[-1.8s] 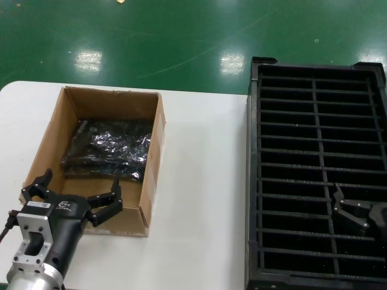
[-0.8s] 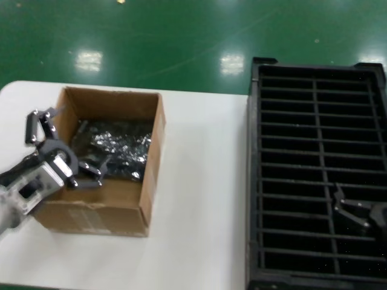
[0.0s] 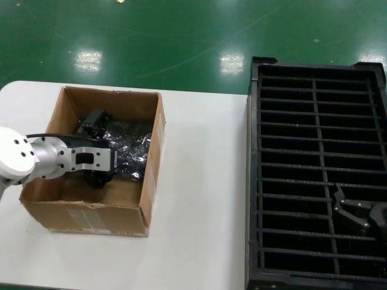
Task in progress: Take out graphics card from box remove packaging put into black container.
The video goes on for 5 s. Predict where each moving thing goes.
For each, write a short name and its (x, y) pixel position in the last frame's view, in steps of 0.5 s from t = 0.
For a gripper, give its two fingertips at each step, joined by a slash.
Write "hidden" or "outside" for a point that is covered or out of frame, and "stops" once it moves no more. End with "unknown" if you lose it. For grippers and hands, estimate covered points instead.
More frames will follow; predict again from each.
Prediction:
graphics card: (106, 151) (106, 151) (107, 151) (107, 150) (105, 139) (101, 114) (101, 96) (116, 108) (137, 131) (151, 143) (150, 144)
grey anti-static bag: (109, 151) (109, 151) (109, 151) (110, 150) (110, 138) (109, 115) (111, 97) (126, 109) (145, 130) (157, 141) (156, 142)
robot's left gripper: (112, 115)/(114, 167) (107, 119)/(107, 164) (105, 133)/(106, 161) (110, 142)/(110, 152) (101, 134)/(101, 138) (93, 111)/(93, 114) (80, 66)/(81, 69) (108, 87)/(109, 90) (133, 117)/(133, 121) stops
robot's right gripper: (340, 183)/outside (340, 183)/outside (340, 183)/outside (340, 183)/outside (340, 183)/outside (340, 183)/outside (340, 183)/outside (340, 183)/outside (341, 182)/outside (301, 157)/(368, 138) (228, 157)/(282, 125)

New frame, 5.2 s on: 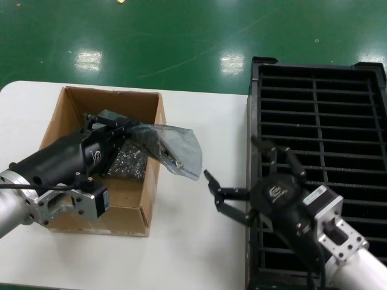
graphics card: (149, 144) (149, 144) (149, 143) (149, 143) (149, 142) (149, 142) (148, 140) (146, 138) (145, 137) (184, 140) (222, 143)
grey anti-static bag: (155, 143) (156, 141) (155, 141) (153, 141) (151, 141) (149, 141) (147, 138) (145, 135) (143, 132) (147, 127) (151, 121)
robot's right gripper: (213, 170)/(257, 139) (203, 182)/(229, 160) (188, 156)/(197, 149) (184, 144)/(187, 142) (171, 149)/(175, 146) (160, 148)/(173, 137) (152, 141)/(167, 129) (152, 138)/(159, 132) (159, 139)/(165, 134) (182, 142)/(188, 137) (252, 146)/(258, 140)

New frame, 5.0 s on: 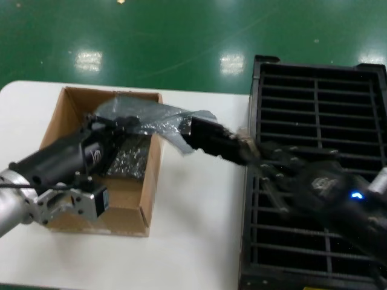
graphics card: (222, 143) (283, 175) (289, 182) (295, 201) (301, 224) (304, 227) (308, 229) (304, 230) (296, 235) (289, 239) (289, 239)
robot's right gripper: (252, 146)/(258, 140) (307, 174)/(312, 166) (313, 182)/(317, 174) (302, 197)/(305, 188) (310, 215)/(311, 206) (313, 217)/(314, 208) (319, 219)/(320, 210) (313, 220)/(314, 211) (305, 219)/(305, 209) (303, 222)/(302, 203) (314, 193)/(327, 148)

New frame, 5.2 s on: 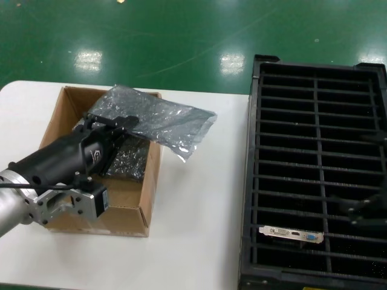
grey anti-static bag: (150, 120) (158, 117) (203, 109) (210, 151) (208, 170) (208, 183) (206, 187) stops
robot's left gripper: (133, 117)/(133, 121) (140, 114)/(141, 117) (175, 118)/(178, 121) (193, 153)/(196, 154) (190, 161)/(195, 162) (171, 129)/(191, 133) outside/(96, 18) (45, 6)/(115, 46) (55, 41)/(127, 74) (59, 78)/(128, 102) (55, 119)/(122, 134)
robot's right gripper: (334, 185)/(359, 139) (347, 190)/outside (347, 193)/outside (347, 193)/outside (347, 193)/outside (347, 193)/outside (347, 192)/outside (333, 183)/(384, 127) (325, 171)/(383, 125) (326, 165)/outside (332, 167)/outside

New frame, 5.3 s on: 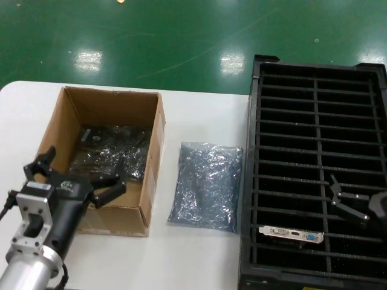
robot's left gripper: (51, 147)/(117, 156) (47, 170)/(112, 175) stops
robot's right gripper: (337, 174)/outside (340, 182)/outside stops

